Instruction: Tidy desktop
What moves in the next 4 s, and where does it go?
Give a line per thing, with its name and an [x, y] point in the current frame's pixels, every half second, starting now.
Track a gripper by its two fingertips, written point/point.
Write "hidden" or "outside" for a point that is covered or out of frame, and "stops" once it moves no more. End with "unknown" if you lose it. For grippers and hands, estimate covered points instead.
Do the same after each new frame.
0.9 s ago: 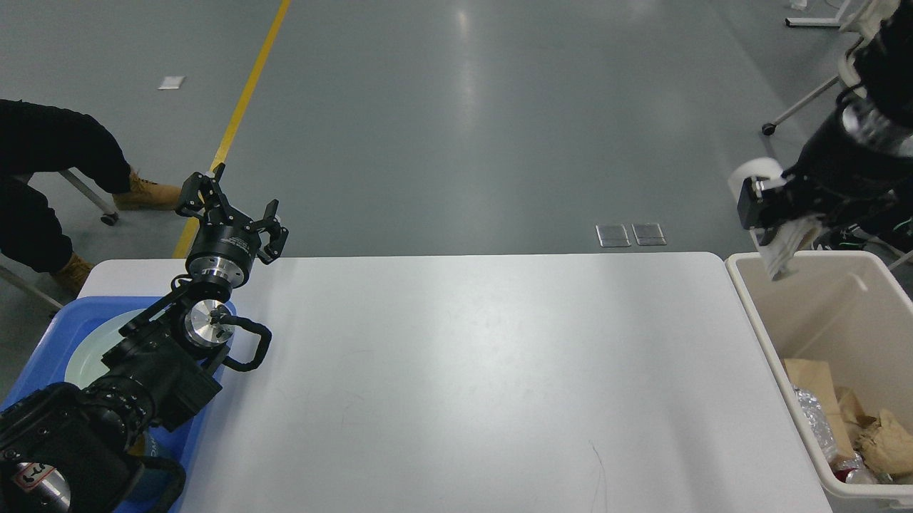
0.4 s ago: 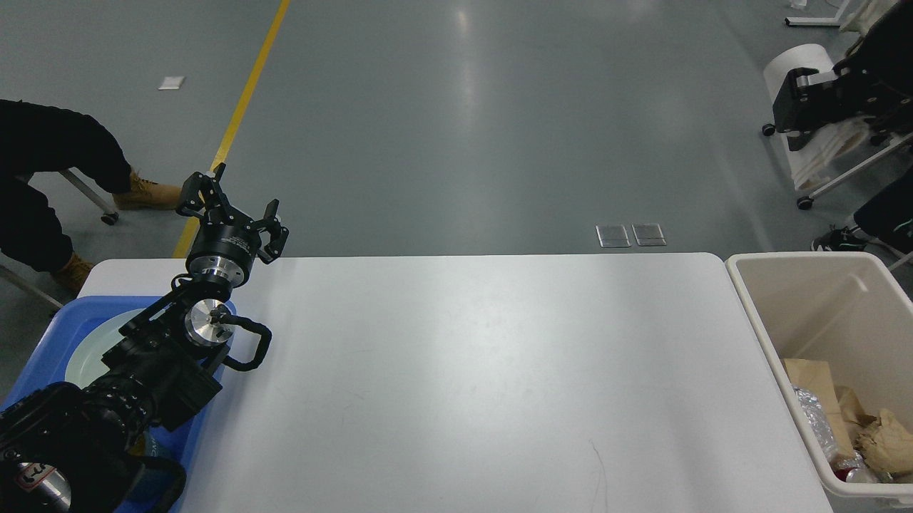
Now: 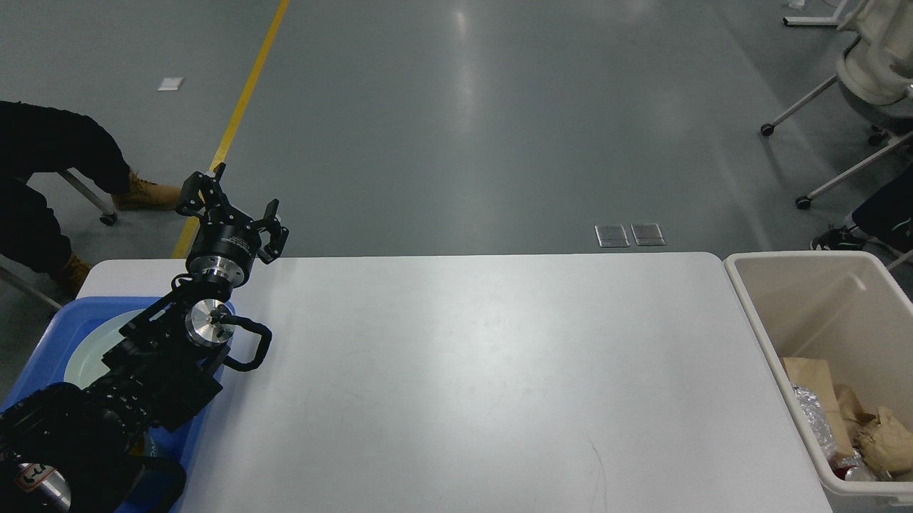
white paper cup: hidden hidden [873, 449] hidden [859, 416] [870, 452] stops
robot's right gripper: outside outside [871, 422]/[871, 422] [825, 417]/[867, 418] [838, 408]/[903, 412] [843, 300]/outside [797, 191]/[822, 242] [730, 154]/[721, 210] [644, 145]/[610, 193]

